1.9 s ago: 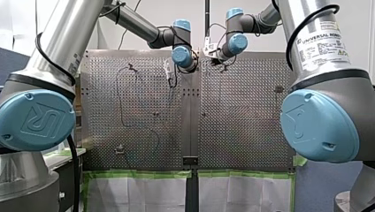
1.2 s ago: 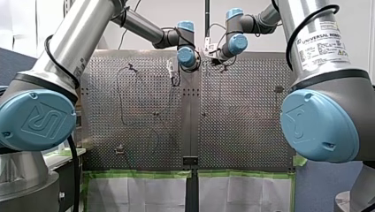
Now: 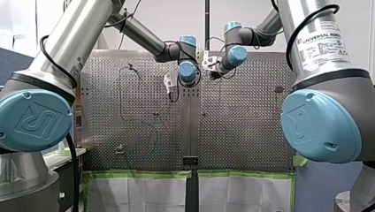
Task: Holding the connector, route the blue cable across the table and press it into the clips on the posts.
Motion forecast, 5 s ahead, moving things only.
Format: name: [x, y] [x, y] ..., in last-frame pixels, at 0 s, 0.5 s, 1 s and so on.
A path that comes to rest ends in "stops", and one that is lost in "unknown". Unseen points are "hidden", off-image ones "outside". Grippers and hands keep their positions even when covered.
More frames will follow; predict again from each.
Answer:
blue cable with connector: [150, 115] [151, 115] [153, 116] [155, 117] [155, 117] [157, 117] [158, 117] stops
robot's left gripper: [191, 80] [192, 91] [192, 111] [194, 117] [196, 114] [196, 121] [197, 112] [195, 117] [193, 116] [193, 117] [195, 114]
robot's right gripper: [213, 75] [215, 85] [218, 94] [220, 113] [223, 112] [226, 115] [228, 113] [233, 113] [236, 110] stops

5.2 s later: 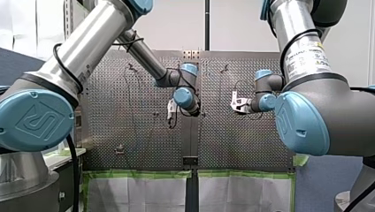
robot's left gripper: [198, 110] [207, 105] [219, 108] [223, 118] [225, 124] [225, 113] [222, 113] [222, 117] [223, 115] [223, 112] [222, 95]
robot's right gripper: [237, 110] [240, 110] [245, 113] [246, 110] [246, 110] [246, 110] [246, 110] [245, 110] [246, 110] [245, 105] [245, 87]

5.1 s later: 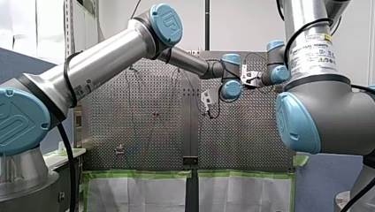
robot's left gripper: [223, 93] [222, 85] [219, 75] [217, 71] [214, 71] [216, 73] [217, 76] [218, 78] [221, 68] [217, 55] [211, 44]
robot's right gripper: [245, 85] [245, 73] [244, 63] stops

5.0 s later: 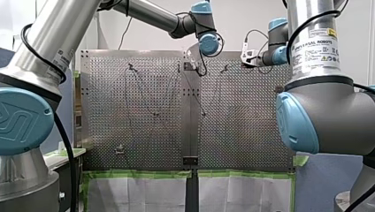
robot's left gripper: [211, 44] [203, 33] [204, 44] [202, 53] [199, 62] [196, 70] [192, 77] [186, 86] [180, 98] [171, 111] [168, 115]

